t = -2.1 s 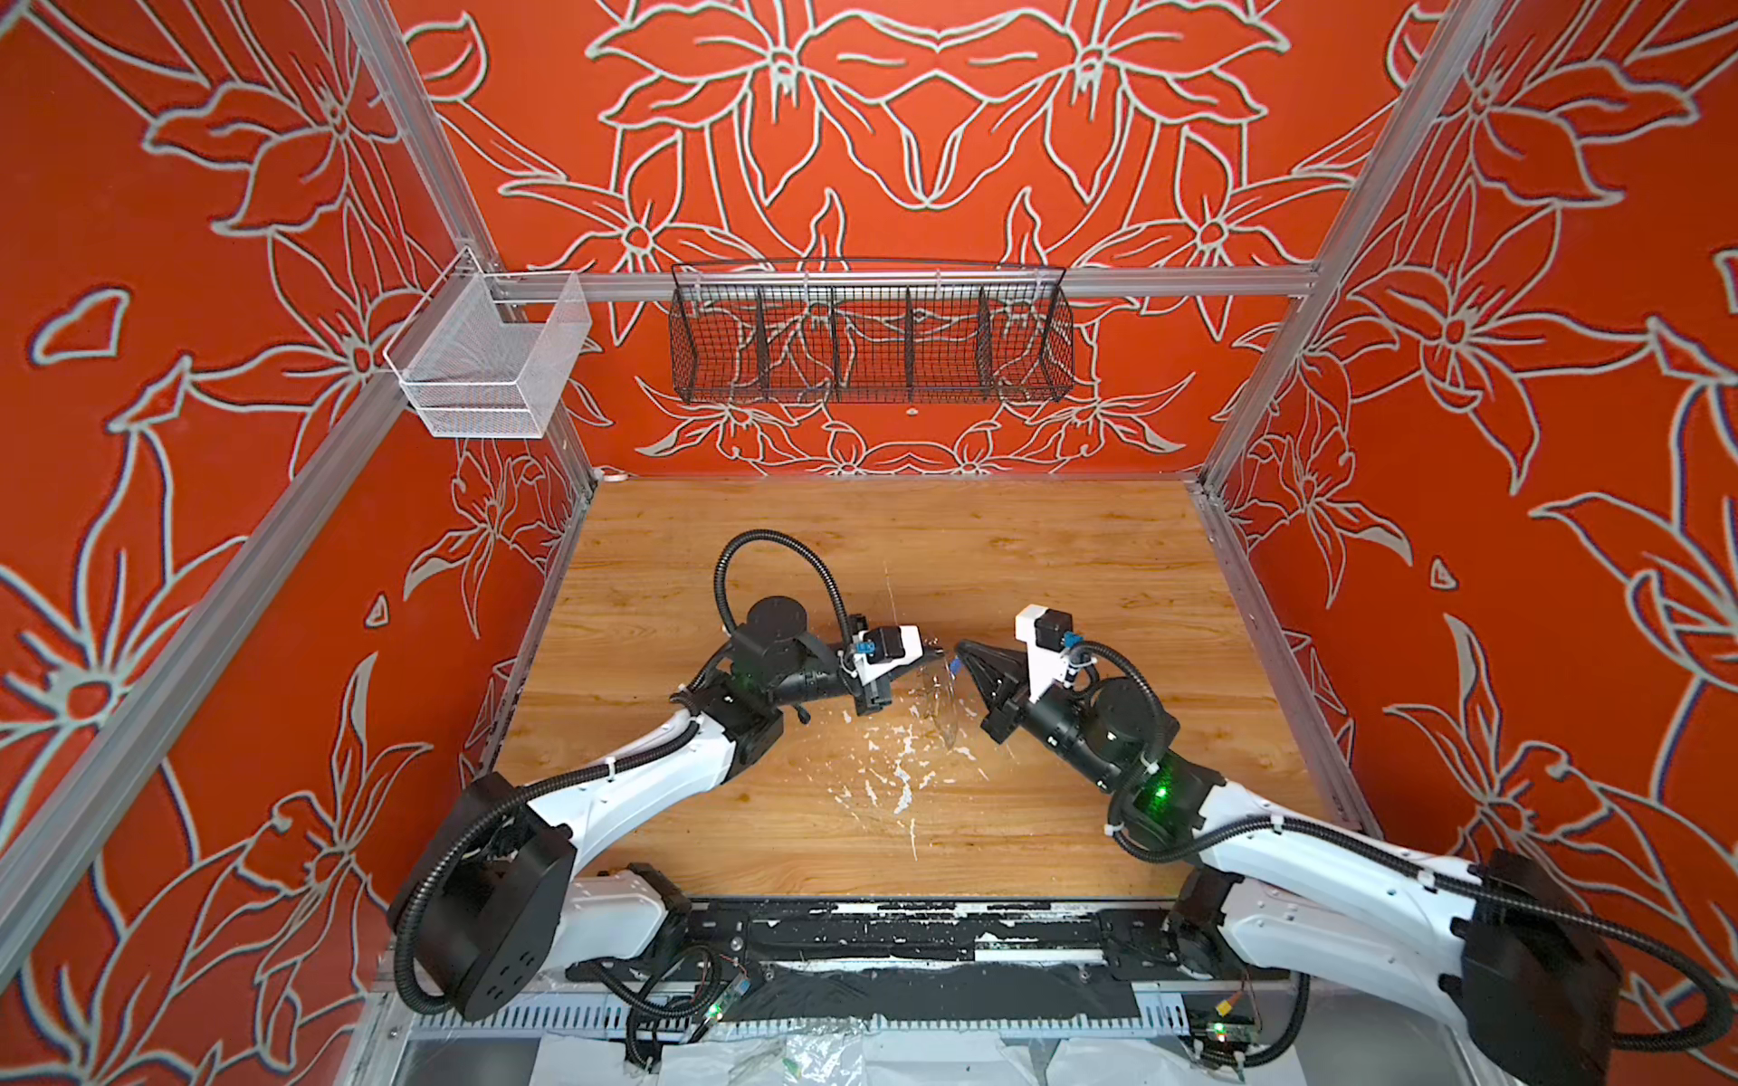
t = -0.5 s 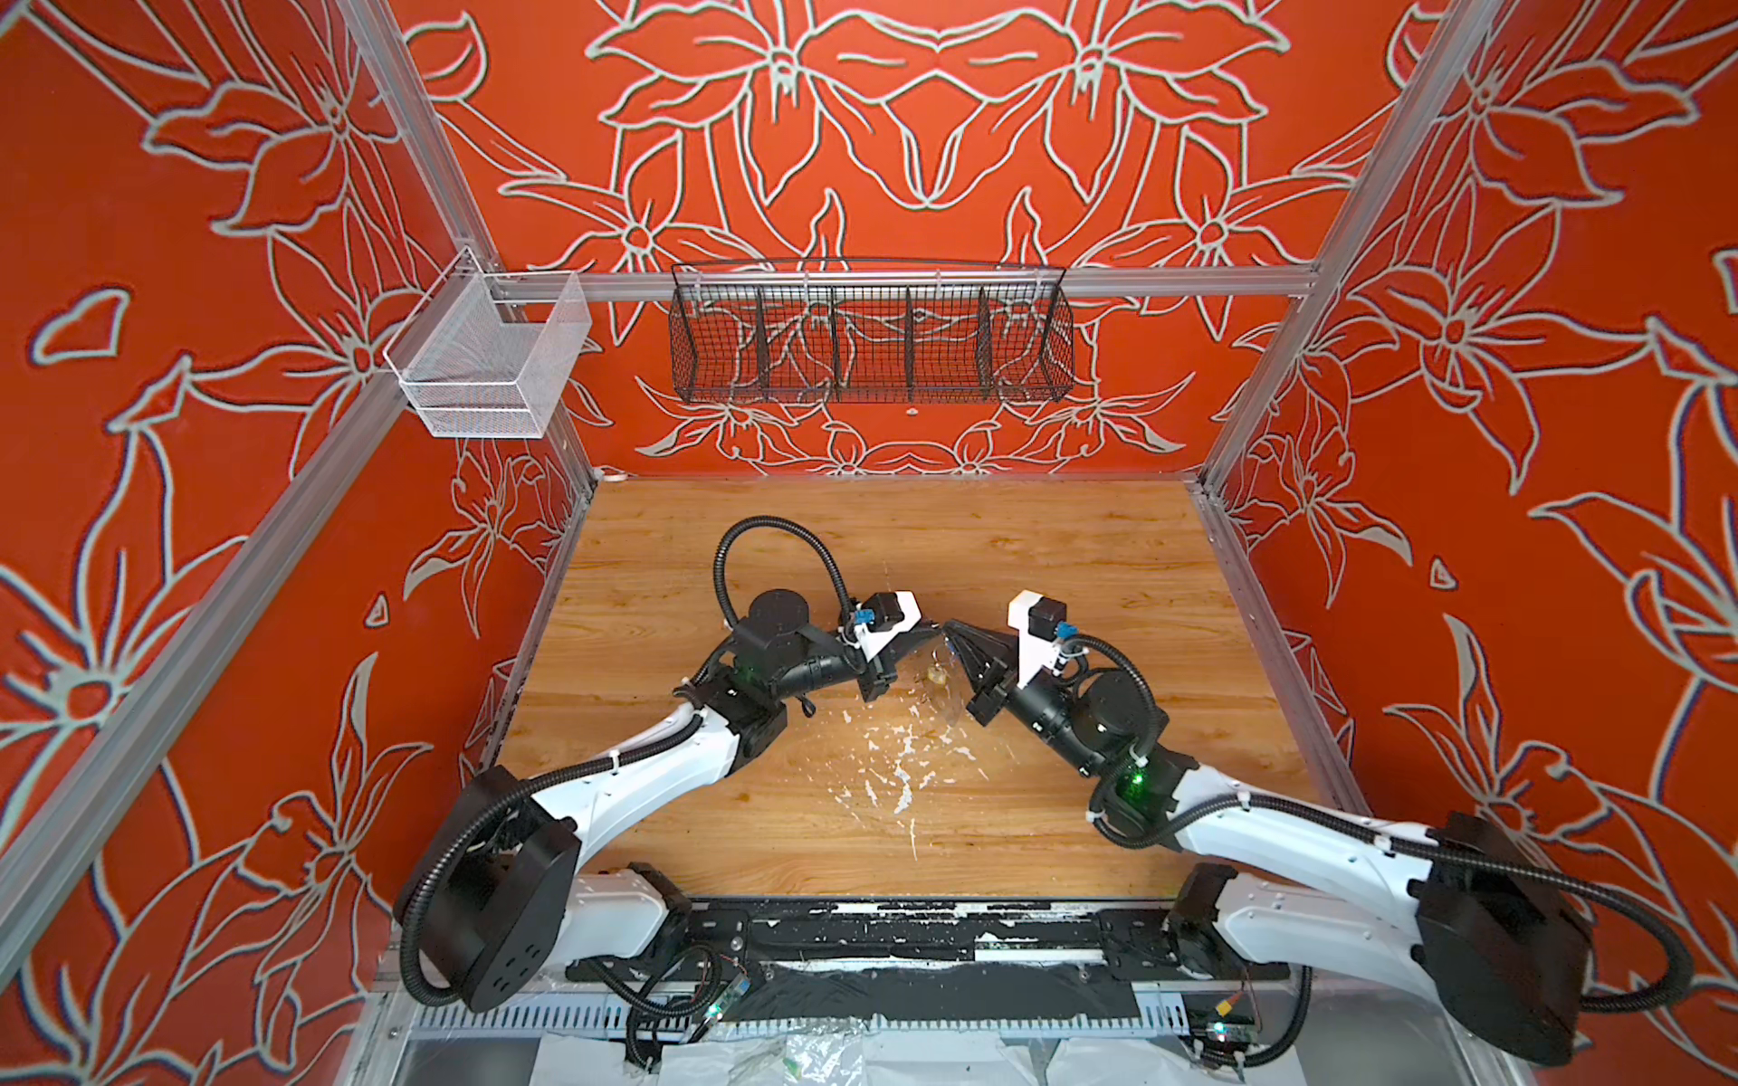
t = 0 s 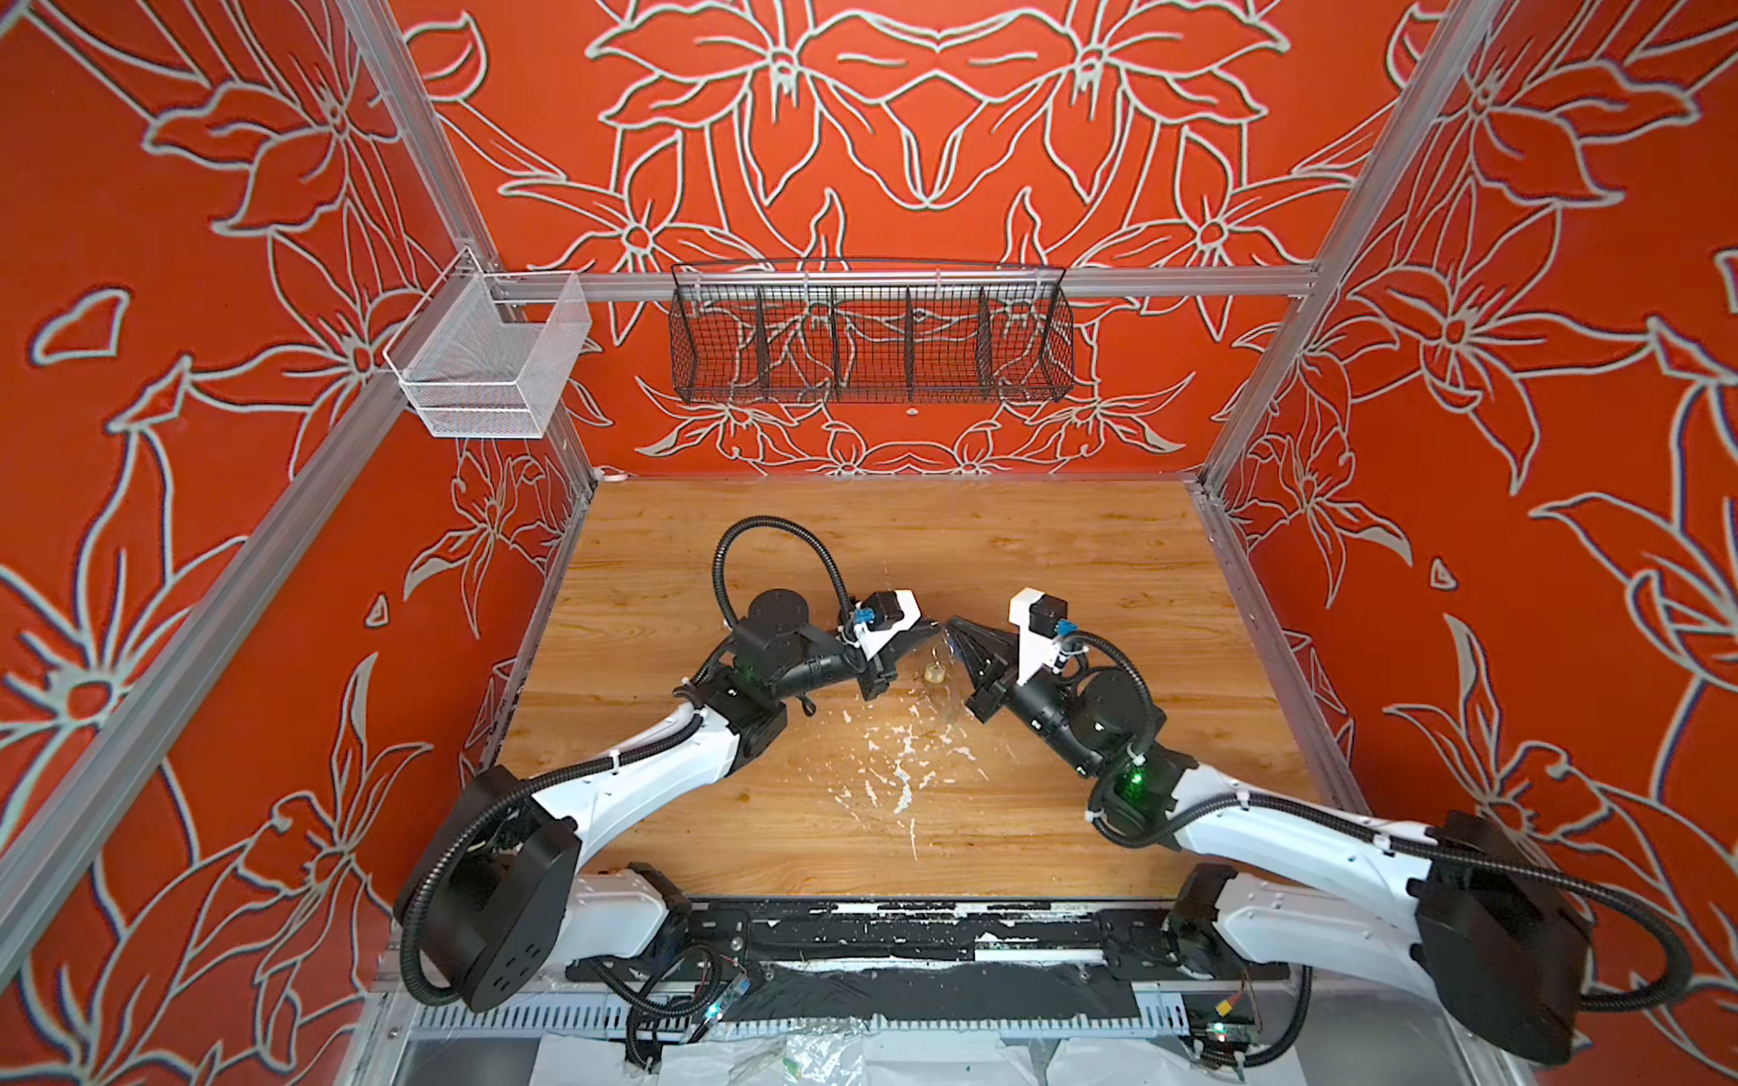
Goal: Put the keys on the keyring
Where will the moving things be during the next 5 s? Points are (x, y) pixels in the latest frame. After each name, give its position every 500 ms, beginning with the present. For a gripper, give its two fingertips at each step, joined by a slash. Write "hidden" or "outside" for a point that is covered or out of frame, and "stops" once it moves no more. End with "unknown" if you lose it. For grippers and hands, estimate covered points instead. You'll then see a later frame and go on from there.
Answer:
metal plate with keyrings: (937, 671) (937, 671) (940, 676) (940, 678) (942, 681) (946, 685) (948, 687) (948, 692) (946, 692) (952, 697) (954, 704)
blue-headed key: (951, 633) (951, 633) (953, 649) (955, 653) (958, 657) (960, 660) (961, 662) (967, 662) (967, 664) (967, 672) (967, 679)
left gripper: (937, 622)/(937, 627) (937, 622)/(937, 627) (942, 627)/(942, 633) (951, 629)/(951, 635) (957, 633)/(957, 638) (961, 636)/(961, 641) (964, 638)/(964, 643) (964, 643)/(964, 649) stops
right gripper: (948, 619)/(945, 624) (948, 616)/(945, 622) (980, 611)/(959, 627) (980, 633)/(959, 654) (982, 638)/(960, 662) (984, 638)/(961, 666) (986, 638)/(961, 668) (972, 646)/(964, 657) (976, 644)/(962, 661) (983, 640)/(961, 669) (996, 640)/(973, 670)

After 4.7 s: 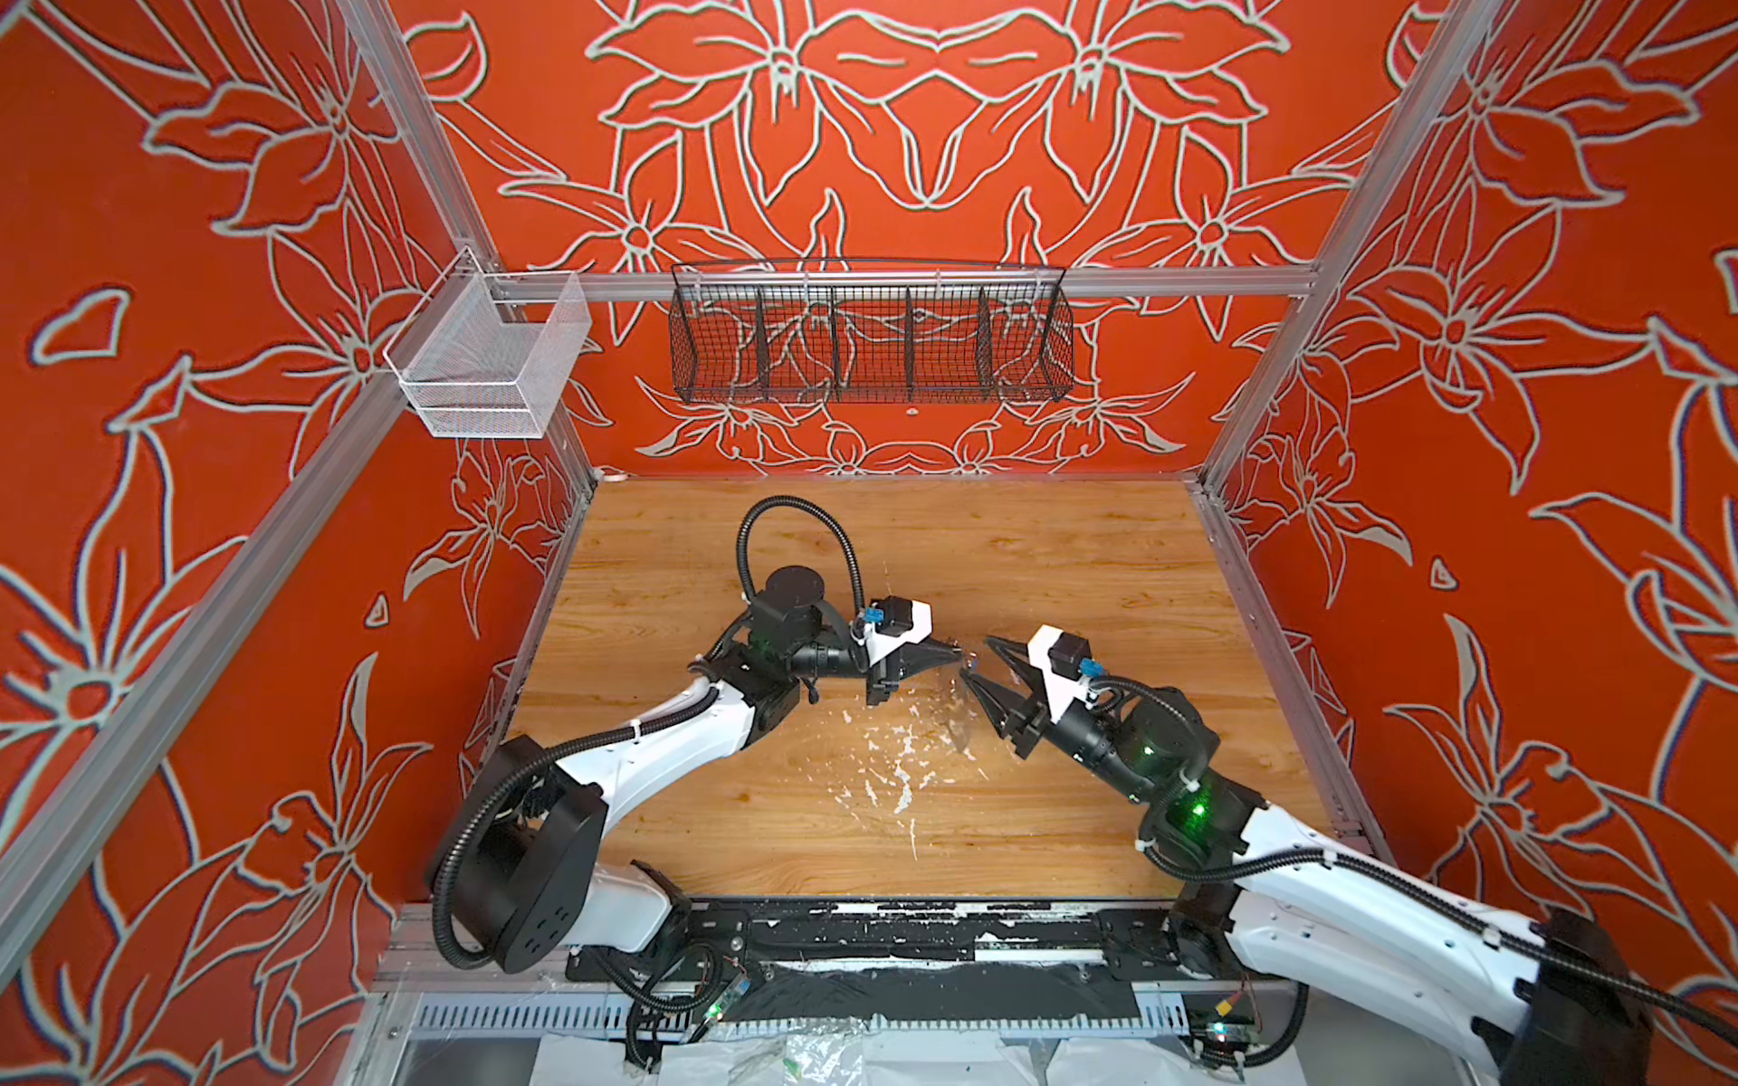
metal plate with keyrings: (956, 700) (953, 706) (945, 708) (937, 710) (946, 710) (968, 694) (986, 681) stops
blue-headed key: (967, 676) (967, 681) (968, 681) (969, 681) (975, 678) (994, 665) (1010, 654) stops
left gripper: (967, 652)/(967, 657) (964, 657)/(964, 662) (963, 659)/(963, 665) (962, 662)/(962, 667) (963, 656)/(963, 664) (970, 631)/(971, 650) (976, 610)/(979, 636) (980, 608)/(983, 627) (987, 615)/(990, 632) stops
right gripper: (986, 638)/(961, 673) (1002, 641)/(980, 668) (989, 653)/(974, 672) (975, 666)/(967, 677) (973, 666)/(968, 674) (984, 649)/(981, 655) (994, 635)/(992, 640) stops

